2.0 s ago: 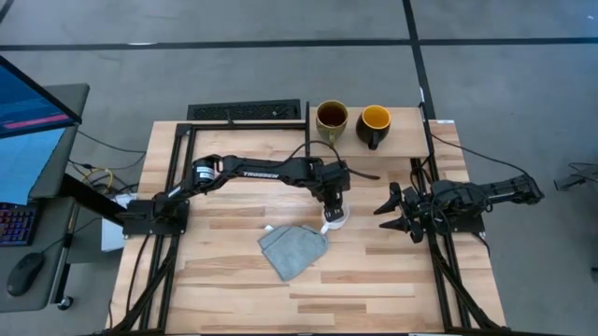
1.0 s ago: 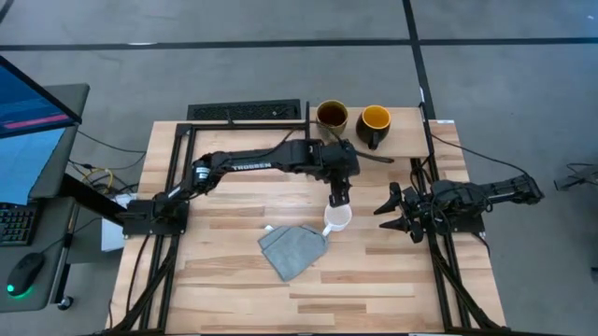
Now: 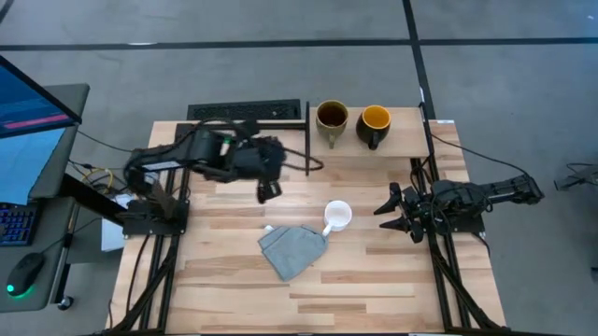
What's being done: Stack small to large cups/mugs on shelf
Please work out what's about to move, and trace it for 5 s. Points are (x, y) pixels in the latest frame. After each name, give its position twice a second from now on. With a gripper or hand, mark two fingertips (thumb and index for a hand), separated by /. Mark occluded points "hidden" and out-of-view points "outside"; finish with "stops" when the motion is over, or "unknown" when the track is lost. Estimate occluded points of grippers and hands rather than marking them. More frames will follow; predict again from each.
robot's left gripper: (275, 151)/(279, 162) (234, 157)/(240, 167) (242, 191)/(244, 201) (242, 204)/(242, 214) stops
robot's right gripper: (379, 226)/(374, 213) (379, 226)/(374, 213) (379, 224)/(374, 212) (376, 217)/(372, 204) (375, 214)/(372, 202) (375, 210)/(373, 197) (376, 205)/(373, 196) (376, 204)/(373, 196) (380, 196)/(379, 186) (364, 198)/(367, 186) (346, 215)/(347, 202)

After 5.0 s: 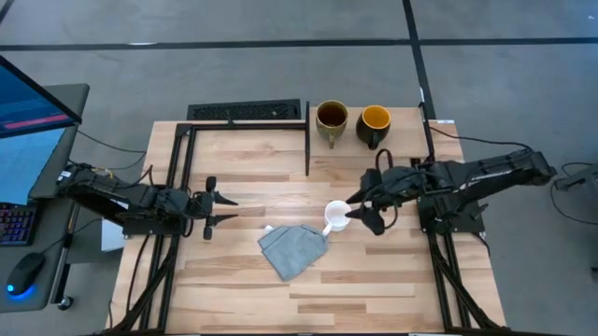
white mug: (337, 217) (337, 217) (337, 217) (337, 217) (337, 217) (338, 218) (338, 218) (341, 217) (349, 213) (366, 199) (390, 180)
robot's right gripper: (346, 215)/(347, 202) (341, 214)/(344, 202) (344, 205)/(351, 196) (343, 209)/(350, 201) (343, 214)/(348, 206) (343, 208)/(343, 208) (343, 207)/(343, 206) (344, 207)/(344, 207) (352, 203)/(352, 203) (364, 188)/(364, 187) (397, 167)/(398, 167)

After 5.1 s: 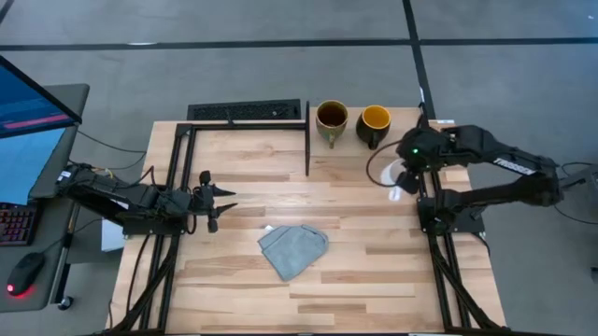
white mug: (395, 176) (407, 162) (408, 141) (411, 133) (408, 130) (406, 128) stops
robot's right gripper: (401, 164)/(402, 164) (414, 152)/(414, 152) (415, 125)/(415, 125) (417, 120)/(417, 120) (411, 118)/(411, 118) (411, 118)/(411, 118) (409, 118)/(411, 116) stops

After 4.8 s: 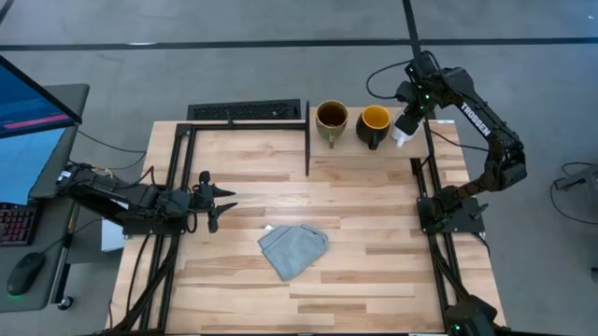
robot's right gripper: (408, 116)/(410, 113) (407, 117)/(411, 112) (404, 115)/(410, 108) (399, 117)/(406, 108) (398, 117)/(404, 108) (397, 118)/(403, 108) (397, 118)/(404, 108) (400, 117)/(407, 106) (405, 114)/(412, 103) (406, 125)/(413, 113) (416, 161)/(419, 148)

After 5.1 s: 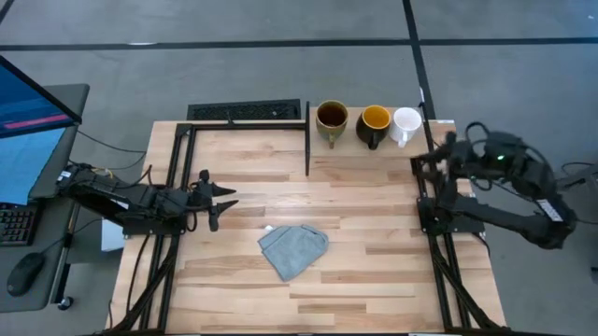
robot's left gripper: (237, 192)/(239, 200) (238, 192)/(240, 201) (238, 191)/(240, 200) (238, 191)/(240, 200) (238, 188)/(240, 198) (235, 174)/(239, 183) (234, 173)/(238, 180) (225, 169)/(229, 177) (227, 171)/(231, 179) stops
robot's right gripper: (412, 169)/(414, 156) (389, 202)/(384, 188) (384, 219)/(380, 205) (391, 219)/(387, 204) (379, 200)/(380, 186) (374, 196)/(375, 182) stops

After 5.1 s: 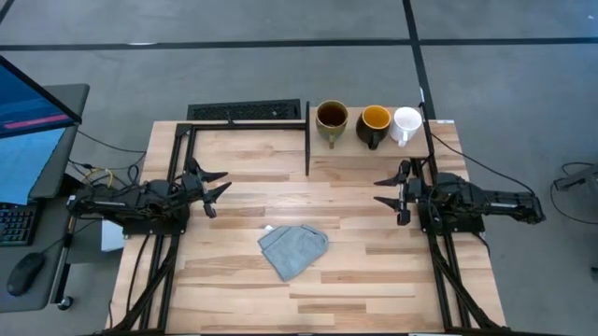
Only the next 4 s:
human hand: outside outside outside outside outside outside (11, 334)/(19, 329) (6, 304)/(16, 290) (4, 278)/(17, 264)

